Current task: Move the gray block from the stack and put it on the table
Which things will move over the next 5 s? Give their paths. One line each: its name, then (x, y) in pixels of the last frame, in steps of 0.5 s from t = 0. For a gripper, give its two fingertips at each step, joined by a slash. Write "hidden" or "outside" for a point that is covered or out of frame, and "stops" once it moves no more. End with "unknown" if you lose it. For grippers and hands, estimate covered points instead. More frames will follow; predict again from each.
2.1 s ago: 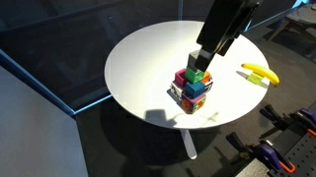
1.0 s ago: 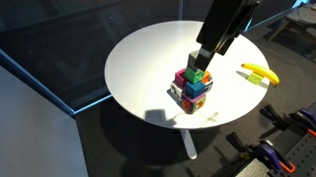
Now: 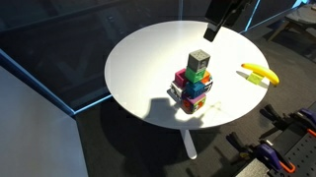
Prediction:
gray block: (198, 60) (198, 60) (198, 60) (198, 60) (198, 60) (198, 60) (198, 60) (198, 60) (199, 61) (200, 60) (204, 45)
gripper: (229, 27)/(210, 41) (231, 10)/(208, 24) (221, 18)/(199, 31) (213, 27)/(193, 38) (213, 34)/(194, 44) (208, 41)/(191, 50) (208, 46)/(191, 56) (209, 50)/(192, 59) (207, 55)/(194, 63) (206, 54)/(196, 60) (211, 39)/(200, 46)

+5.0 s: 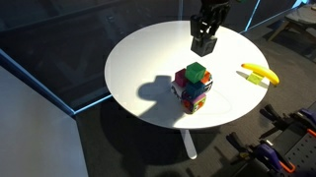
gray block: (204, 45) (215, 30) (223, 29) (225, 29) (226, 31) (227, 34) (228, 35) (228, 37) (227, 39) (222, 43) (219, 48)
gripper: (211, 39)/(200, 46) (221, 24)/(210, 30) (231, 24)/(220, 30) (233, 27)/(221, 32) (233, 27)/(222, 32) (234, 32)/(223, 36) (234, 32)/(223, 36) (234, 33)/(223, 37) (233, 35)/(223, 39) (228, 39)/(219, 43) (223, 44)/(216, 49)

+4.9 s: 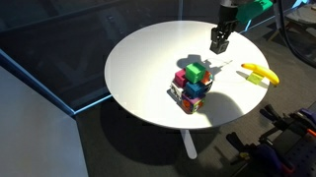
gray block: (219, 46) (218, 52) (217, 56) (217, 60) (216, 63) (216, 66) stops
gripper: (224, 42)/(216, 47) (222, 49)/(215, 53) (221, 52)/(214, 57) (221, 55)/(214, 59) (221, 57)/(215, 61) (224, 55)/(214, 62) (225, 53)/(213, 60) (225, 44)/(213, 52) (235, 38)/(222, 46) (248, 37)/(234, 45) (259, 35)/(244, 45)

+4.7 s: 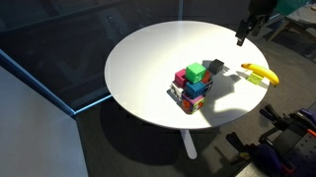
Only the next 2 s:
gripper: (254, 36)/(240, 45) (257, 35)/(242, 44) (252, 38)/(237, 47) (260, 41)/(243, 51) (265, 39)/(247, 49)

